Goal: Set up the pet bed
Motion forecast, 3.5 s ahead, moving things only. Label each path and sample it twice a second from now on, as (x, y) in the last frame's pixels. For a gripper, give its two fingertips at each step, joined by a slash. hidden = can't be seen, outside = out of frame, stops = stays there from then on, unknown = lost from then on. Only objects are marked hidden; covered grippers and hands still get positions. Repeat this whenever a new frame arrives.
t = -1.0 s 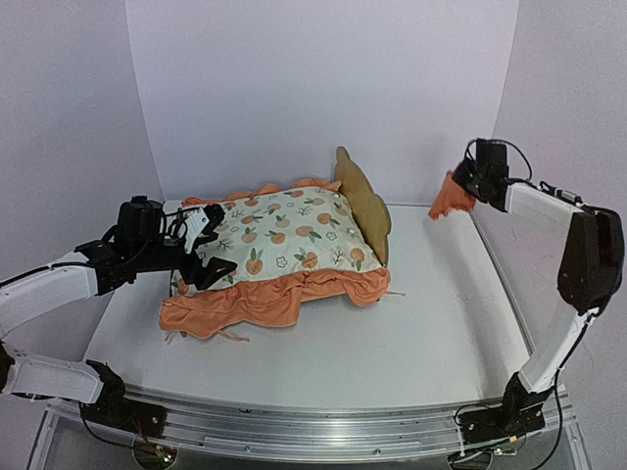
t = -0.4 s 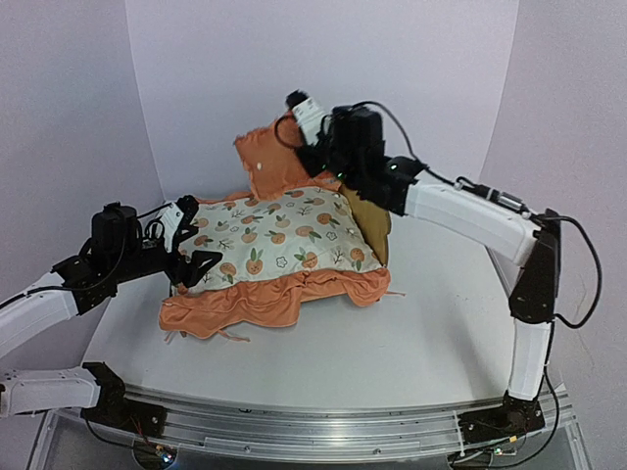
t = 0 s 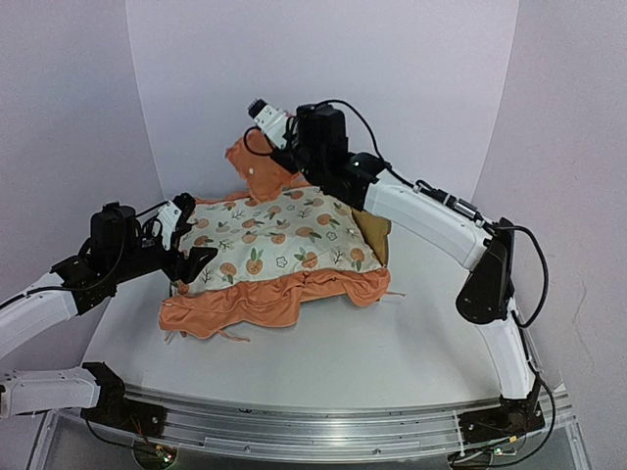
small orange fruit-print pillow: (265, 164) (277, 180) (290, 196) (302, 211) (314, 202) (329, 202) stops
robot's left gripper: (190, 228)/(215, 252) (188, 227)/(213, 251) (188, 228)/(213, 250) (190, 232)/(215, 255) (188, 236)/(213, 257) (187, 237)/(212, 258) (175, 234)/(202, 250) (96, 239)/(127, 229)
robot's right gripper: (286, 131)/(288, 129) (294, 223)/(294, 207) (267, 233)/(282, 193) (294, 207)/(318, 198) (317, 196)/(318, 196) (338, 198)/(340, 197) (326, 187)/(360, 173) (475, 213)/(510, 221)

